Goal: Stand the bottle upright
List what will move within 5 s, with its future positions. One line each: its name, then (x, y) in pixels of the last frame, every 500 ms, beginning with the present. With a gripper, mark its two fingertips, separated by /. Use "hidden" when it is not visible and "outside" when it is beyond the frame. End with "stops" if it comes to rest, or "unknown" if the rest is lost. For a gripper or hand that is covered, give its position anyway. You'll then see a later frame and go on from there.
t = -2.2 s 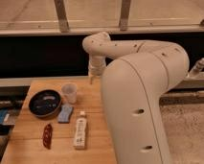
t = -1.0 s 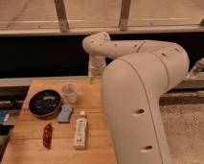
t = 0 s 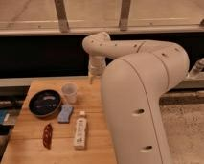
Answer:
robot's right gripper: (90, 85)/(104, 82) (90, 86)/(104, 83) (85, 96)/(99, 94) (80, 106)/(93, 103) (78, 111)/(91, 107) (77, 112)/(91, 108) (77, 113)/(91, 109) (76, 116)/(89, 112) (74, 120)/(88, 116) stops

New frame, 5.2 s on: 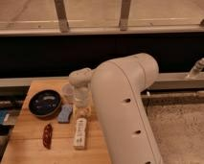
white plastic bottle: (81, 131) (81, 131) (81, 131) (82, 132) (85, 129) (87, 116) (91, 102) (92, 95) (93, 92) (92, 92) (92, 94)
robot's right gripper: (75, 119)/(88, 116) (75, 120)/(88, 116) (74, 120)/(88, 117) (79, 119)/(82, 118) (81, 115)/(82, 115) (84, 102)/(86, 102) (90, 88)/(91, 88) (91, 84)/(92, 83) (91, 82)/(92, 81) (89, 82)/(91, 81) (90, 84)/(91, 83)

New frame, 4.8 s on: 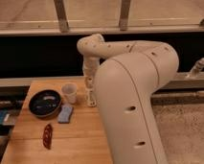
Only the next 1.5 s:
white plastic bottle: (91, 93) (92, 95) (96, 96) (96, 96)
robot's right gripper: (90, 84)/(92, 83) (91, 85)/(92, 85) (88, 87)/(96, 86) (88, 87)/(96, 86)

